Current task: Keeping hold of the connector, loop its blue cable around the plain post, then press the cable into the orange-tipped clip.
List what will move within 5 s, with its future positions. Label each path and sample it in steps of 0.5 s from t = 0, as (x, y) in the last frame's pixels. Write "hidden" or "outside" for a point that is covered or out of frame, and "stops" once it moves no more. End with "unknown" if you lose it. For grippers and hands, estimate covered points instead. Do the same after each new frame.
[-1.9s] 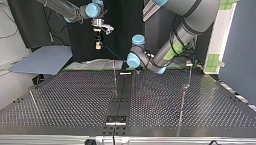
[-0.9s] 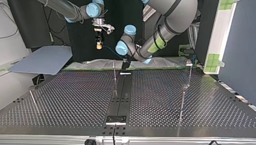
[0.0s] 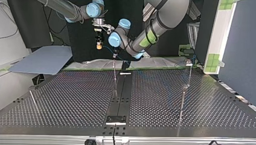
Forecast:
blue cable with connector: (157, 79) (157, 79) (156, 79) (156, 79) (156, 79) (156, 79) (156, 79) (155, 79) (154, 79) (152, 79) (150, 78)
robot's left gripper: (115, 55) (116, 56) (116, 58) (119, 62) (122, 60) (124, 63) (125, 64) (124, 66) (122, 69) (123, 71) (126, 75)
robot's right gripper: (100, 47) (100, 46) (100, 47) (98, 47) (100, 49) (100, 49) (99, 52) (98, 54) (96, 57) (92, 62) (87, 65)

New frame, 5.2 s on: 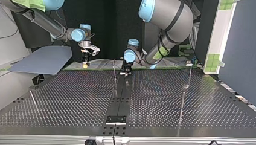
robot's left gripper: (126, 75) (128, 75) (127, 75) (124, 72) (121, 70) (123, 60) (119, 58) stops

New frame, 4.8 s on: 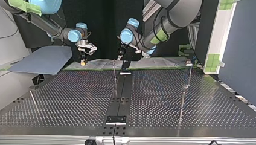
robot's left gripper: (120, 58) (121, 57) (120, 54) (125, 49) (130, 44) (135, 37) (137, 33) stops

